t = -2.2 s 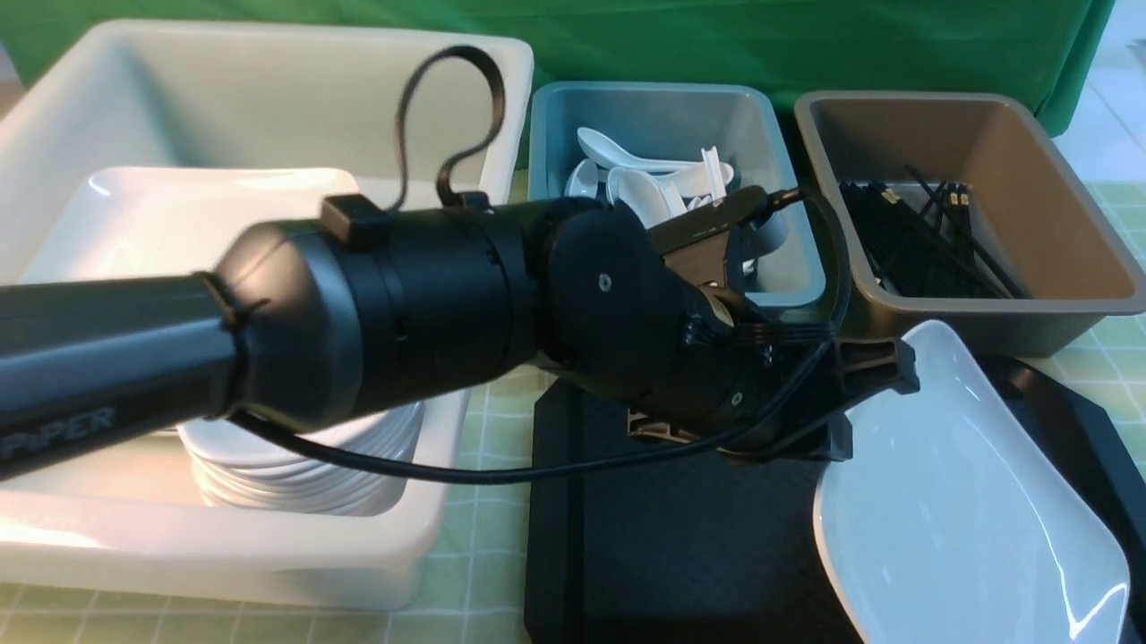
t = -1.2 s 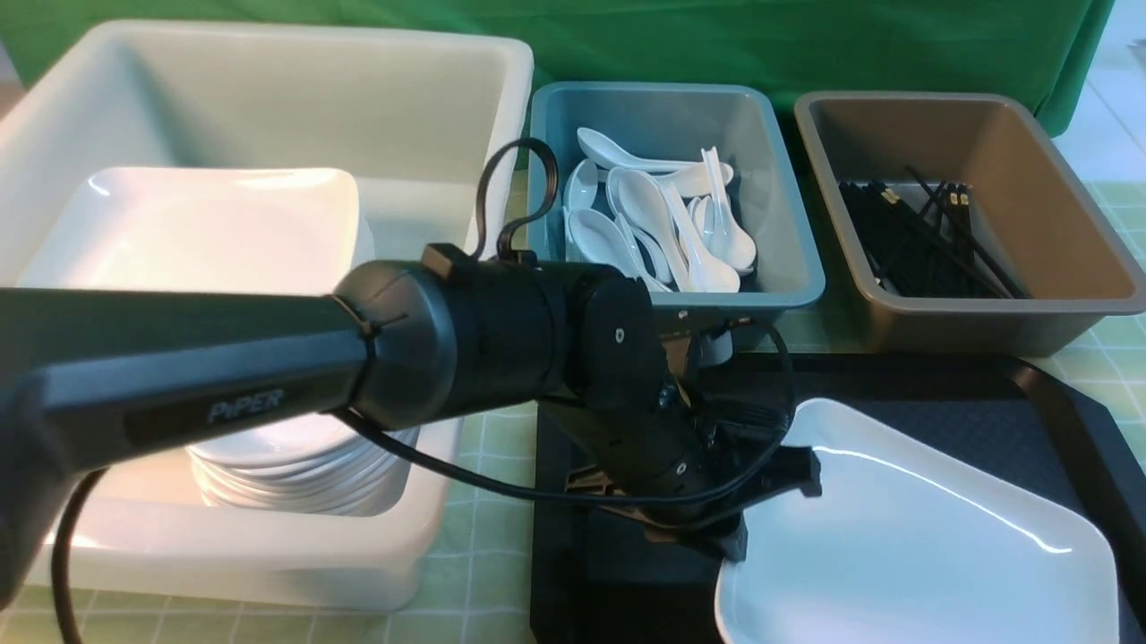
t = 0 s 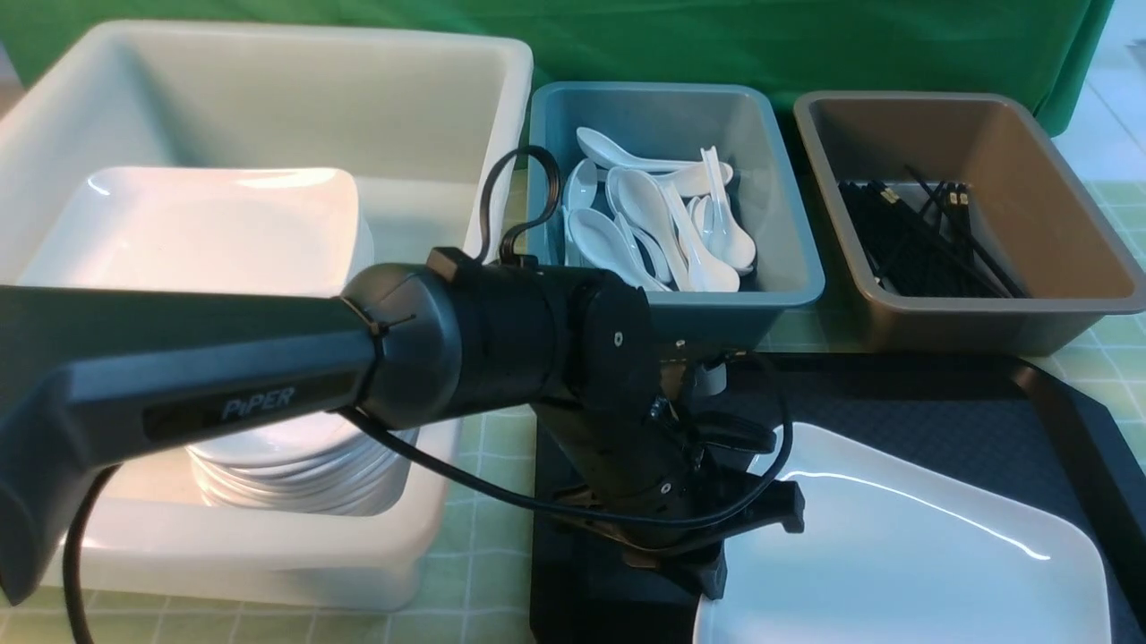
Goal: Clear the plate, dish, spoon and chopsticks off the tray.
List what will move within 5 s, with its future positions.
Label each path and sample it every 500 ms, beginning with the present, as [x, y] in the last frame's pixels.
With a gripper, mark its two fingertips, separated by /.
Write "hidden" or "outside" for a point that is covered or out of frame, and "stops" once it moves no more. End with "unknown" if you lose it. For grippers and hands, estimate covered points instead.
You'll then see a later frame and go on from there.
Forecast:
large white square plate: [899, 565] [897, 565] [895, 565] [888, 563] [876, 560] [875, 564] [898, 549] [915, 517] [829, 357] [468, 120] [122, 86]
robot's left gripper: [713, 575]/[716, 575] [711, 574]/[715, 574] [711, 576]/[715, 576] [711, 576]/[714, 576] [703, 581]/[712, 581] [717, 618]/[768, 617] [752, 595]/[770, 593] [776, 535]/[783, 535] [739, 384]/[745, 382] [209, 77]/[212, 72] outside
robot's right gripper: outside outside outside outside [1058, 636]/[1081, 640] [1052, 627]/[1070, 629] [1078, 642]/[1097, 642] outside outside stops

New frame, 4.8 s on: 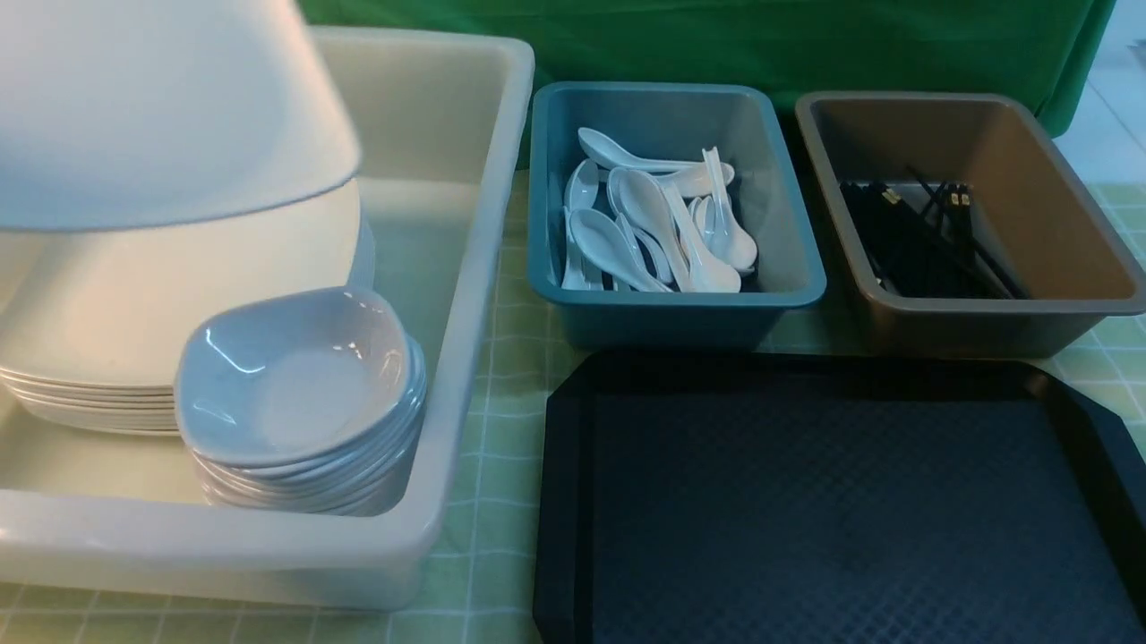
large white square plate: [129, 68] [111, 114] [120, 145] [146, 167] [172, 189] [172, 219] [172, 247] [186, 270] stops
robot's left gripper: outside outside outside [12, 184]/[16, 181] [31, 201]/[36, 198] [12, 228]/[32, 220] outside/[61, 215] outside [138, 42]/[138, 42] [268, 73]/[268, 73] [268, 73]/[268, 73]

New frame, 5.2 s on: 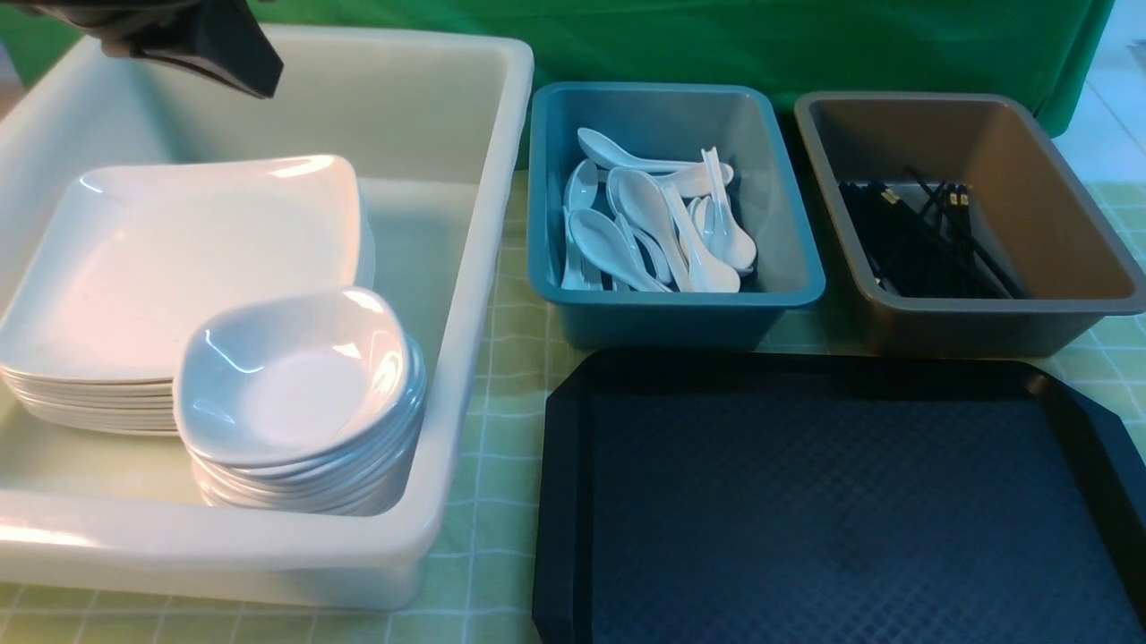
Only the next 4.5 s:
robot's left gripper: [268, 73]/[268, 73] [264, 61]/[264, 61] [151, 292]/[151, 292] outside outside outside outside [6, 582]/[6, 582] stops

